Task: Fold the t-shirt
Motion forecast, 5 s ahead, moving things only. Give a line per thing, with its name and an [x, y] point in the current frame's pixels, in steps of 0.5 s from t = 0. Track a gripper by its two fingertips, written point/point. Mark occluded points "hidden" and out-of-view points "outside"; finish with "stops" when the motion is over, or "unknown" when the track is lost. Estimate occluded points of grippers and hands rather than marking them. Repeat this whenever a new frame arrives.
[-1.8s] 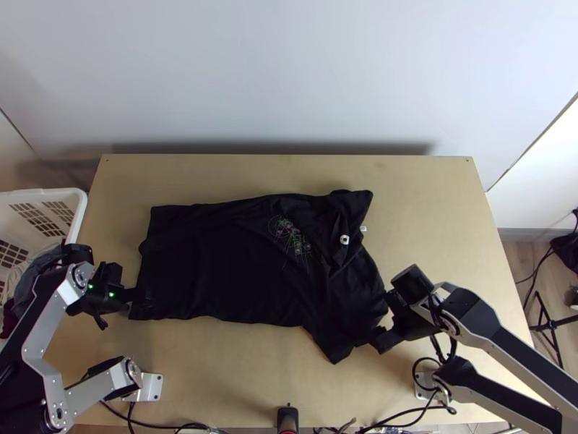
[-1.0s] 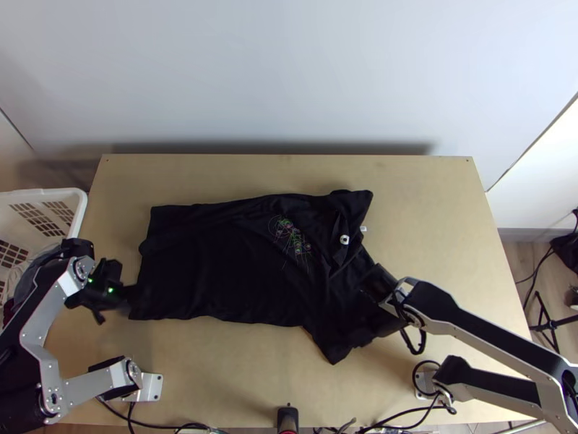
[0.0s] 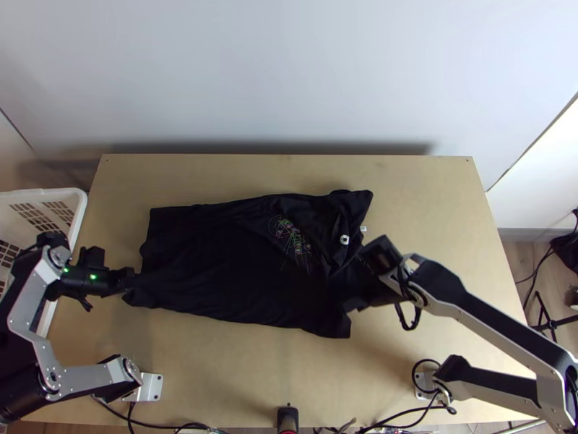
black t-shirt: [258, 262] [262, 251] [267, 239] [270, 230] [270, 229] [270, 229] [270, 229] [270, 229] [271, 229] [274, 228] [269, 230]
robot's left gripper: [139, 289]/[140, 289] [132, 266]/[133, 265] [130, 242]/[131, 241] [144, 233]/[144, 232] [144, 235]/[145, 234] [136, 236]/[138, 233] [120, 252]/[134, 230] [134, 256]/[145, 235] [155, 242]/[162, 220] [178, 231]/[178, 230] [158, 240]/[158, 240]
robot's right gripper: [346, 301]/[347, 301] [345, 254]/[346, 254] [357, 228]/[357, 228] [352, 218]/[353, 218] [351, 222]/[352, 222] [359, 211]/[376, 216] [354, 208]/[384, 214] [358, 212]/[389, 216] [363, 220]/[395, 225] [367, 217]/[398, 222] [366, 211]/[398, 216]

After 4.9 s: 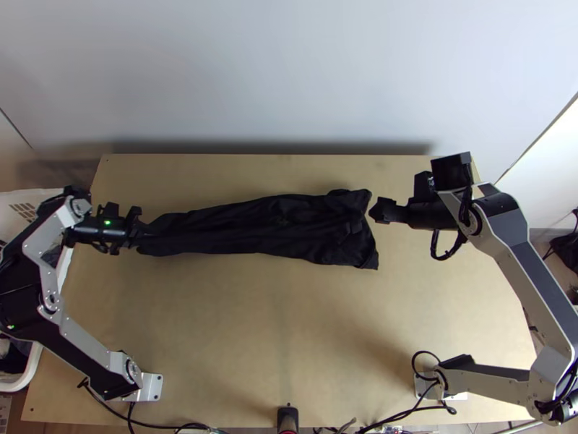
black t-shirt: [271, 229] [260, 233] [250, 236] [249, 237] [262, 236] [275, 235] [283, 234] [291, 233] stops
robot's left gripper: [162, 237]/[162, 237] [137, 249]/[138, 248] [128, 246]/[128, 245] [168, 222]/[169, 222] [210, 224]/[211, 224] [250, 229]/[251, 230] [285, 225]/[286, 225] [311, 213]/[312, 213] [330, 222]/[350, 222] [339, 205]/[364, 197] [304, 155]/[327, 140]
robot's right gripper: [367, 211]/[399, 217] [365, 209]/[396, 214] [358, 208]/[390, 212] [356, 214]/[387, 218] [356, 217]/[387, 221] [362, 222]/[393, 227] [369, 223]/[399, 228] [372, 227]/[402, 233] [376, 230]/[406, 235] [377, 230]/[406, 236] [363, 242]/[392, 246]

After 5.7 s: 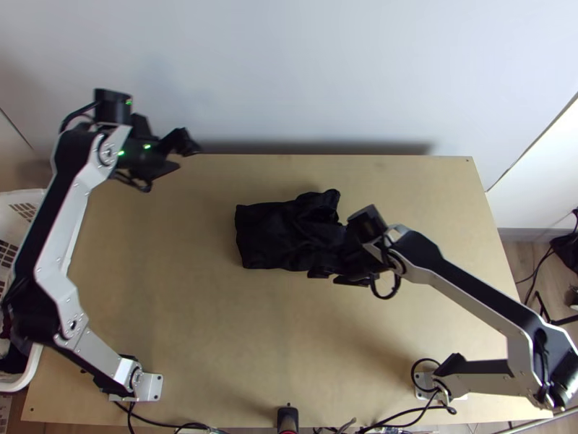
black t-shirt: [294, 233] [295, 233] [295, 233] [295, 232] [294, 229] [293, 226] [293, 225] [304, 219] [340, 207] [373, 201] [405, 197]
robot's left gripper: [181, 167]/[205, 150] [143, 178]/[166, 158] [126, 181]/[150, 158] [117, 184]/[140, 160] [108, 184]/[131, 159] [101, 189]/[124, 165] [102, 199]/[125, 175] [87, 202]/[108, 177] [82, 199]/[102, 174] [79, 200]/[99, 175] [78, 209]/[98, 183]
robot's right gripper: [305, 275]/[334, 281] [301, 277]/[326, 292] [292, 265]/[313, 281] [293, 246]/[312, 261] [290, 235]/[310, 251] [292, 228]/[298, 231] [293, 223]/[294, 223] [325, 205]/[326, 205] [365, 189]/[366, 189] [407, 182]/[408, 182] [451, 182]/[452, 182]

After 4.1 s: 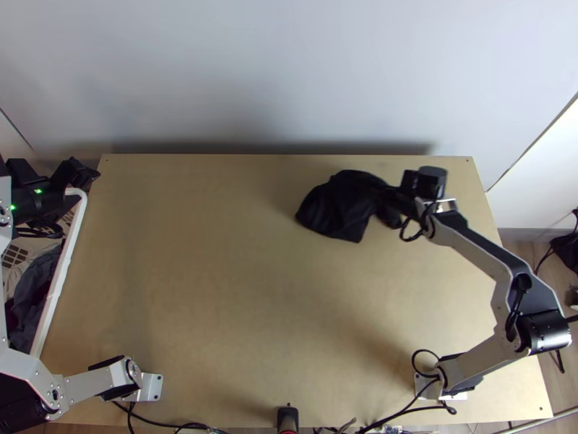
black t-shirt: [348, 204] [379, 200] [411, 197] [441, 193] [453, 187] stops
robot's left gripper: [81, 199]/[102, 174] [79, 202]/[99, 176] [78, 211]/[98, 185] [73, 217]/[93, 191] [70, 226]/[91, 200] [73, 233]/[93, 207] [73, 235]/[93, 210] [72, 233]/[92, 209] [85, 253]/[107, 232] [91, 264]/[118, 250] [94, 253]/[123, 247]
robot's right gripper: [373, 185]/[374, 186] [416, 182]/[417, 183] [457, 181]/[458, 182] [477, 175]/[478, 175] [490, 171]/[491, 171] [478, 176]/[486, 179] [460, 183]/[483, 198] [470, 194]/[497, 210] [438, 223]/[469, 233] [447, 257]/[479, 268] [486, 264]/[517, 282]

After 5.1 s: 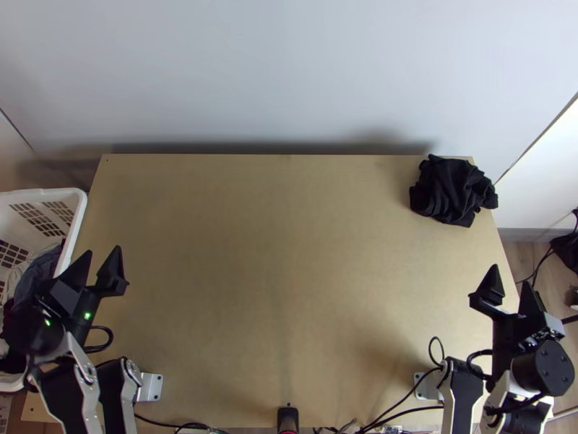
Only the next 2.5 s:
robot's left gripper: [93, 252]/[123, 247] [105, 255]/[135, 256] [111, 266]/[144, 266] [117, 271]/[151, 277] stops
robot's right gripper: [491, 263]/[524, 281] [467, 259]/[506, 270] [440, 265]/[478, 268] stops

